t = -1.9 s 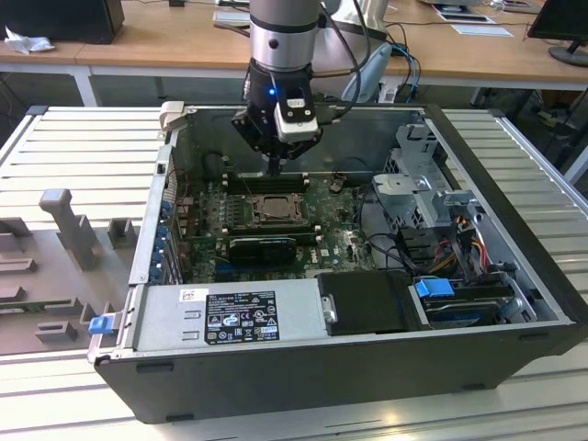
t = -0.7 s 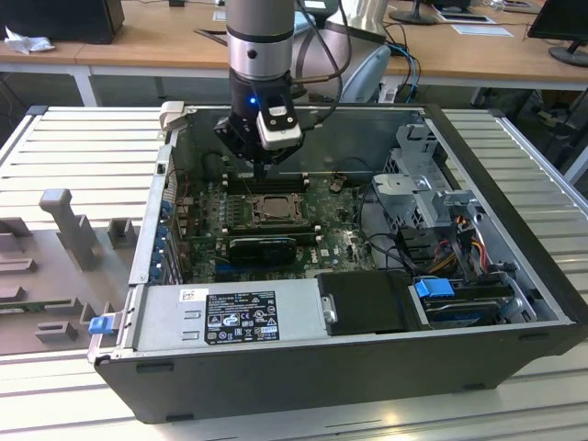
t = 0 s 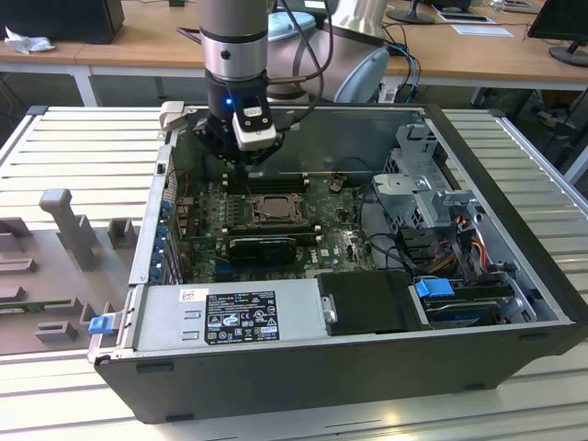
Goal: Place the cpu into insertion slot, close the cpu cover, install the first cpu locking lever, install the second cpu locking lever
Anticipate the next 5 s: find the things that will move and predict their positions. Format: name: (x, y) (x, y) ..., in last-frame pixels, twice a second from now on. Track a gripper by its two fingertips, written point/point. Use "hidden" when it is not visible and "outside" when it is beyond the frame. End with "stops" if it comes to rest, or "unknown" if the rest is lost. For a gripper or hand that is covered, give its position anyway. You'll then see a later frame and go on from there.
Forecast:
first metal cpu locking lever: (247, 186) (247, 186) (247, 186) (247, 186) (247, 186) (247, 186) (251, 186) (258, 186) (265, 186) (271, 186) (271, 186)
gripper: (242, 182)/(241, 182) (236, 182)/(235, 182) (233, 181)/(233, 181) (230, 179)/(230, 179) (229, 178)/(229, 178) (229, 175)/(229, 175) (232, 174)/(232, 174) (240, 174)/(240, 174) (254, 174)/(254, 174) stops

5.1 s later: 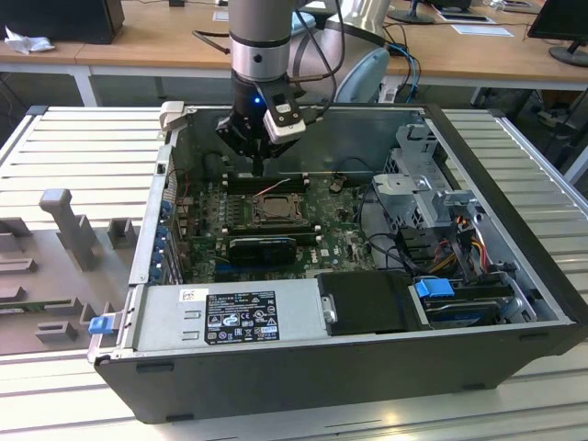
gripper: (259, 175)/(258, 175) (261, 174)/(260, 174) (264, 177)/(263, 177) (267, 178)/(267, 178) (268, 181)/(268, 181) (272, 183)/(272, 183) (282, 186)/(282, 186) (284, 189)/(284, 189) stops

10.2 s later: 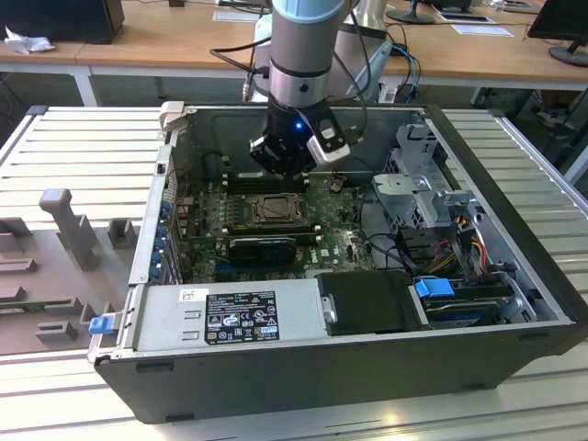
gripper: (287, 189)/(287, 189) (287, 193)/(287, 193) (287, 197)/(287, 197) (287, 199)/(287, 199) (287, 205)/(287, 205) (288, 209)/(287, 209) (288, 213)/(288, 213) (289, 217)/(288, 217) (283, 214)/(283, 214) (273, 214)/(273, 214) (270, 219)/(270, 219)

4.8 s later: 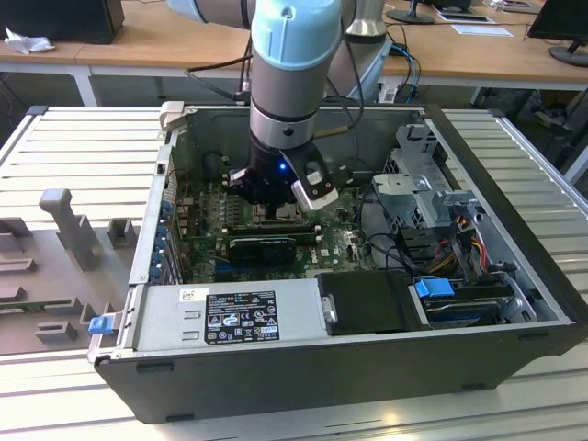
gripper: (271, 216)/(271, 216) (267, 221)/(267, 221) (262, 222)/(262, 222) (260, 217)/(260, 217) (258, 218)/(258, 219) (259, 220)/(259, 220) (260, 213)/(260, 213) (263, 209)/(263, 209) (269, 209)/(269, 209) (269, 213)/(269, 213) (263, 216)/(263, 216)

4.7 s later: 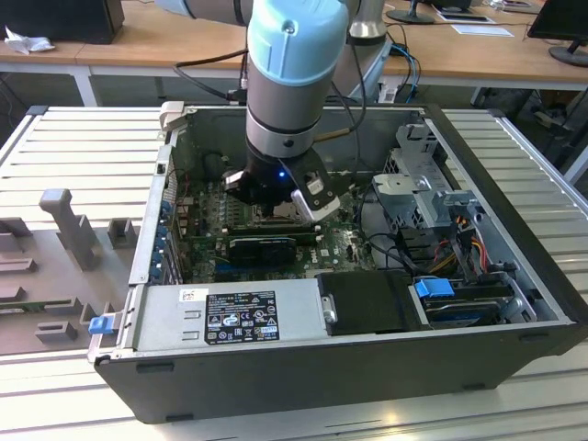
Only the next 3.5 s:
gripper: (268, 213)/(267, 213) (262, 218)/(261, 218) (260, 222)/(259, 222) (253, 228)/(252, 228) stops

